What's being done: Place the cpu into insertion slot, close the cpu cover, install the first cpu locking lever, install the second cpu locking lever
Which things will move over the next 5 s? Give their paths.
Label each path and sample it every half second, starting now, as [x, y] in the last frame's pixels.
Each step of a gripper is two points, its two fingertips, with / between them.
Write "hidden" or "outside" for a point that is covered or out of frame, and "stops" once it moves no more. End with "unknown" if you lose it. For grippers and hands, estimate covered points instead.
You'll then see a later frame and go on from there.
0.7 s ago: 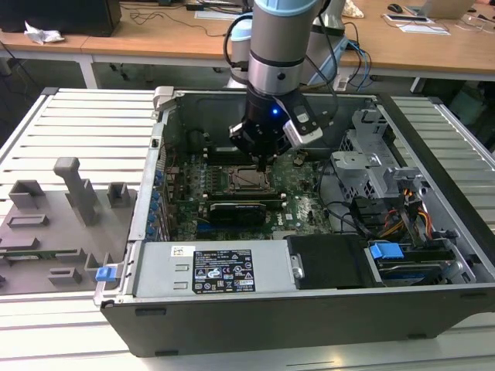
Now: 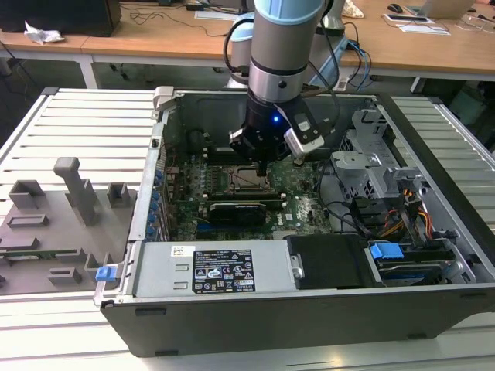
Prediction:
metal CPU locking lever: [247, 182] [247, 182] [247, 182] [247, 182] [247, 184] [247, 187] [246, 189] stops
gripper: [261, 175]/[261, 175] [261, 178]/[260, 178] [260, 180]/[260, 180] [260, 183]/[259, 183] [250, 183]/[250, 183] [241, 185]/[240, 185] [238, 189]/[238, 189] [234, 192]/[234, 192] [234, 192]/[234, 192] stops

